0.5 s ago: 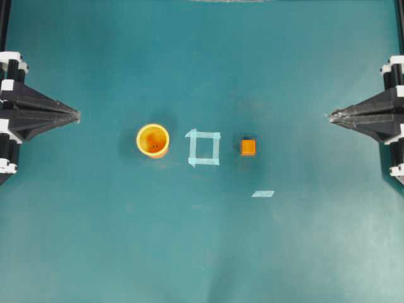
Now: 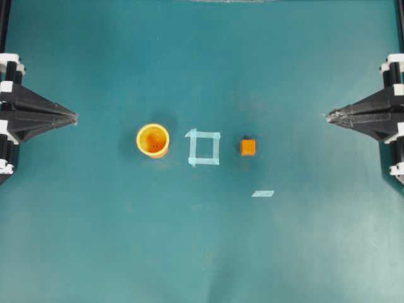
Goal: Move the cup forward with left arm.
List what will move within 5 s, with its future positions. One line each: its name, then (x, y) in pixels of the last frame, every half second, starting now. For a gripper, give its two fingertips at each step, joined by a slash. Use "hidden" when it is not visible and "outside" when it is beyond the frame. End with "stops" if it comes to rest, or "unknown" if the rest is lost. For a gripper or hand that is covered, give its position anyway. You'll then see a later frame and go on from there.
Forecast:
orange plastic cup: (153, 141) (153, 141) (153, 141) (153, 141) (153, 141) (153, 142) (155, 142) (158, 142) (160, 143) (161, 150) (160, 164)
robot's left gripper: (76, 113)/(75, 120) (79, 103)/(76, 135) (88, 100)/(83, 147) (102, 107)/(100, 154) (108, 109)/(109, 151) (143, 115)/(144, 155) (147, 128)/(146, 168) (162, 124)/(162, 164) (163, 126)/(163, 161) (164, 127)/(164, 160) (165, 143)/(162, 177)
robot's right gripper: (336, 126)/(335, 110) (336, 126)/(335, 110) (336, 125)/(335, 109) (337, 125)/(336, 108) (341, 123)/(340, 106) (347, 120)/(345, 102) (353, 118)/(351, 100) stops

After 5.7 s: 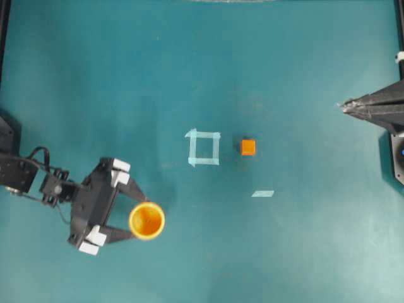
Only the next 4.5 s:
orange plastic cup: (147, 220) (139, 261) (132, 280) (133, 285) (134, 287) stops
robot's left gripper: (155, 205)/(143, 239) (150, 248)/(131, 282) (145, 265)/(123, 298) (145, 268)/(124, 301) (148, 273)/outside stops

